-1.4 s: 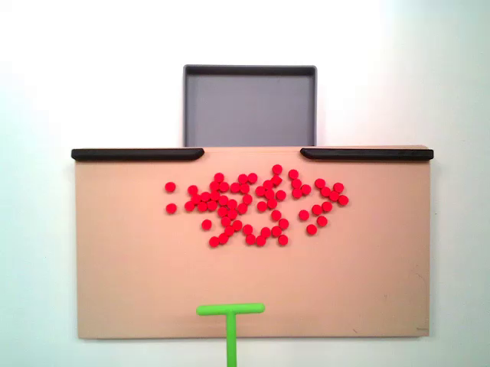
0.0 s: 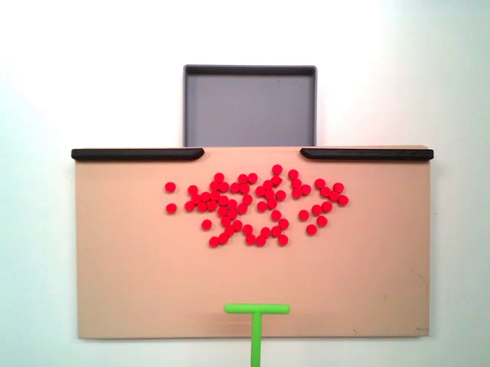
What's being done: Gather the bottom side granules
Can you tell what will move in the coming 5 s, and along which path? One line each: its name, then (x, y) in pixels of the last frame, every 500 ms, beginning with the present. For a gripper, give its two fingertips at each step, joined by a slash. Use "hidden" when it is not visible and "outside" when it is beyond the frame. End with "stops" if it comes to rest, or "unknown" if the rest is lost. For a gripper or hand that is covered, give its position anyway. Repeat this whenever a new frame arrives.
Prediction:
green T-shaped pusher: (256, 344) (252, 337) (247, 333) (245, 324) (244, 313) (247, 306) (250, 298) (252, 288) (252, 276) (252, 266) (252, 260)
black robot gripper: outside outside outside (230, 354)/(256, 355) (232, 343)/(257, 343) (234, 335)/(259, 336) (237, 327)/(262, 328) (238, 317)/(263, 317) (239, 304)/(263, 305) (239, 294)/(263, 295) (239, 288)/(263, 289)

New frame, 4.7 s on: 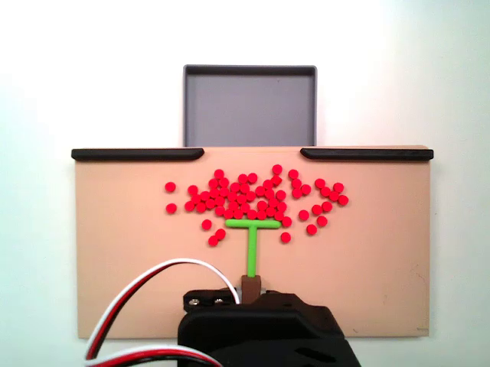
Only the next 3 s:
green T-shaped pusher: (252, 262) (252, 259) (251, 260) (250, 293) (249, 314) stops
black robot gripper: (239, 290)/(263, 291) (239, 288)/(263, 288) (237, 291)/(263, 292) (234, 327)/(262, 328) (232, 349)/(262, 350) stops

